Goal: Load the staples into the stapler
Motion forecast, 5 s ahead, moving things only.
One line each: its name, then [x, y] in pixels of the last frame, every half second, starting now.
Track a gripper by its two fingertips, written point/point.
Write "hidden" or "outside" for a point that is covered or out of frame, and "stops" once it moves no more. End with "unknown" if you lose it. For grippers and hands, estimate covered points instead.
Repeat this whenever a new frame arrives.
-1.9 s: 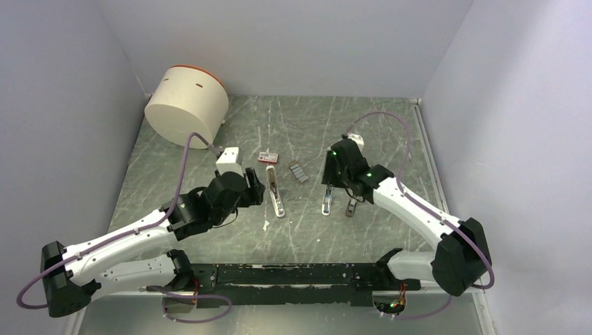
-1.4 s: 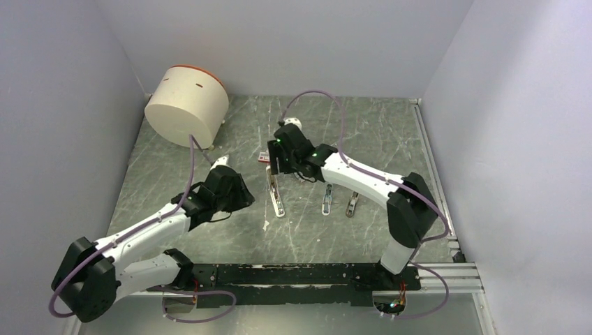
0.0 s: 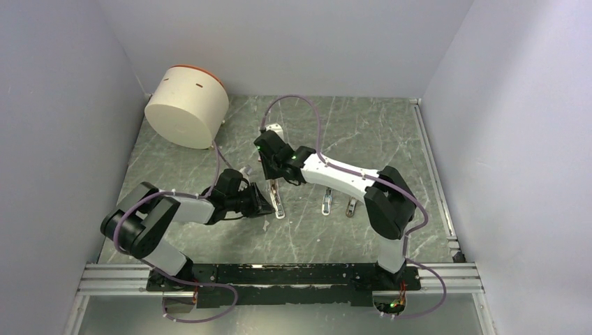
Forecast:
white stapler: [276, 193] [277, 195] [279, 197] [280, 200] hidden hidden hidden hidden hidden [258, 189] [258, 189]
robot's left gripper: [271, 212]/[274, 210] [275, 211]/[276, 211] [275, 211]/[277, 210] [276, 210]/[277, 209] [262, 205]/[264, 204] [239, 199]/[243, 197] [234, 200]/[238, 198] [228, 199]/[234, 196] [224, 198]/[230, 195] [217, 194]/[225, 190] [216, 182]/[237, 173]
robot's right gripper: [267, 172]/[275, 170] [270, 178]/[278, 175] [274, 186]/[282, 184] [277, 198]/[285, 196] [278, 211]/[285, 209] [277, 210]/[284, 208] [271, 211]/[286, 207] [272, 216]/[286, 212] [266, 208]/[274, 206] [253, 198]/[269, 194] [310, 166]/[327, 169]

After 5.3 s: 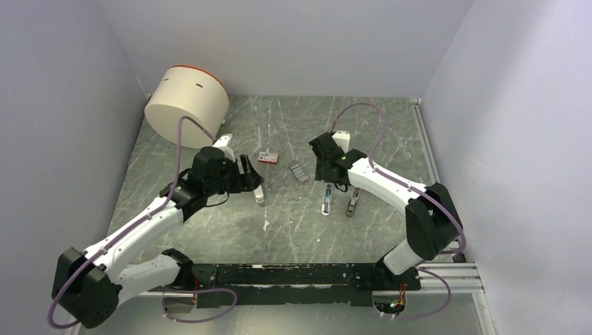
robot's left gripper: [246, 181]/[263, 180] [260, 184]/[274, 184] [281, 196]/[291, 197] [306, 209]/[311, 210] [312, 205]/[315, 205] [315, 203]/[316, 203] [316, 201]/[316, 201] [316, 201]/[316, 201] [315, 201]/[315, 201] [299, 201]/[299, 201] [296, 199]/[296, 199]
robot's right gripper: [324, 175]/[339, 177] [324, 182]/[335, 183] [325, 183]/[331, 183] [321, 178]/[326, 179] [320, 178]/[325, 178] [319, 179]/[325, 180] [319, 186]/[325, 186] [318, 193]/[324, 193] [318, 200]/[323, 200] stops

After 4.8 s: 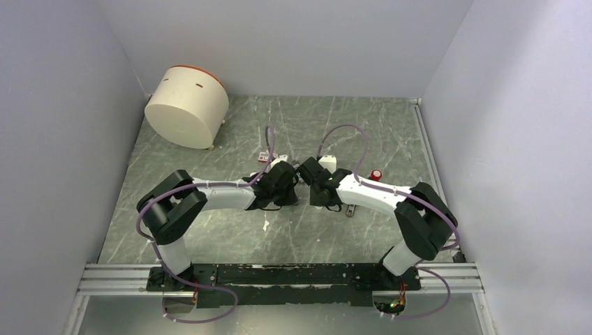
light blue stapler: hidden [319, 198] [317, 198] [312, 193] [307, 189] stops
beige stapler: [353, 202] [353, 202] [353, 202] [353, 202] [353, 202] [353, 202] [353, 202] [341, 203] [329, 205] [318, 206] [318, 206]
robot's left gripper: [296, 200]/[297, 200] [294, 197]/[295, 197] [289, 183]/[291, 183] [284, 182]/[287, 182] [277, 182]/[288, 182] [270, 178]/[291, 178] [271, 180]/[293, 180] [276, 188]/[296, 188] [291, 212]/[302, 213] [304, 221]/[309, 221] [311, 220]/[313, 220]
robot's right gripper: [316, 201]/[323, 201] [312, 199]/[326, 199] [311, 201]/[322, 202] [303, 191]/[311, 191] [311, 176]/[328, 177] [351, 174]/[370, 180] [354, 186]/[364, 190] [348, 187]/[353, 189] [320, 190]/[326, 191] stops

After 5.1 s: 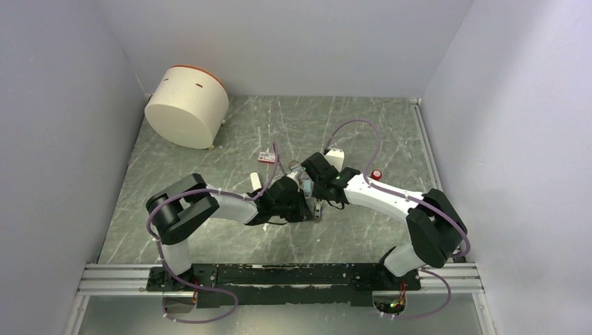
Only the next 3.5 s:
robot's left gripper: [313, 219]/[314, 219] [313, 220]/[314, 220] [313, 220]/[313, 220] [313, 219]/[313, 219] [312, 219]/[312, 219] [300, 218]/[302, 218] [293, 213]/[298, 212] [254, 173]/[280, 175]
robot's right gripper: [318, 192]/[323, 193] [317, 195]/[323, 196] [317, 198]/[322, 199] [317, 211]/[322, 211] [316, 216]/[321, 217] [314, 217]/[322, 218] [312, 206]/[331, 208] [334, 176]/[364, 182]

